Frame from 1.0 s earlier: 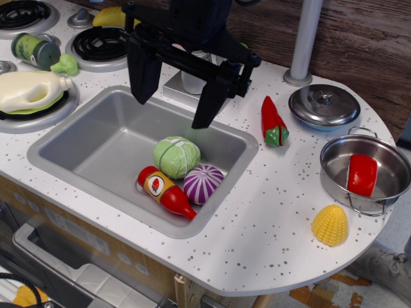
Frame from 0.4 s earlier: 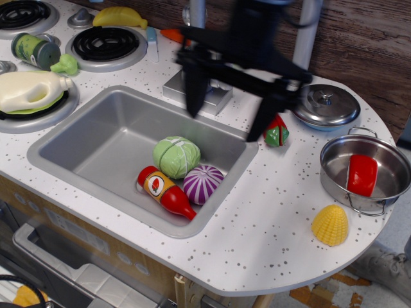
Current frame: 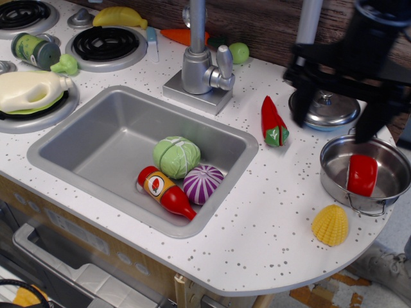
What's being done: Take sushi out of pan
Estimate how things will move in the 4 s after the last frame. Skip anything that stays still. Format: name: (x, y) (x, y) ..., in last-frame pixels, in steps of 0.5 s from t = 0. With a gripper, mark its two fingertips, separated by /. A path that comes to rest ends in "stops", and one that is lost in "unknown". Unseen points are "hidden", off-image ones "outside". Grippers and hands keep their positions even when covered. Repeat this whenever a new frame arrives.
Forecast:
red and white sushi: (362, 175) (362, 175) (362, 175) (361, 176) (361, 180) (364, 159) (324, 139) (291, 167) (260, 196)
black robot gripper: (299, 125)/(361, 142) (342, 153)/(399, 165) (345, 169)/(399, 181) (333, 180)/(381, 190) (340, 189)/(379, 196) (342, 167)/(379, 176) (299, 148)/(337, 159) (269, 180)/(307, 187) (249, 194)/(299, 203)

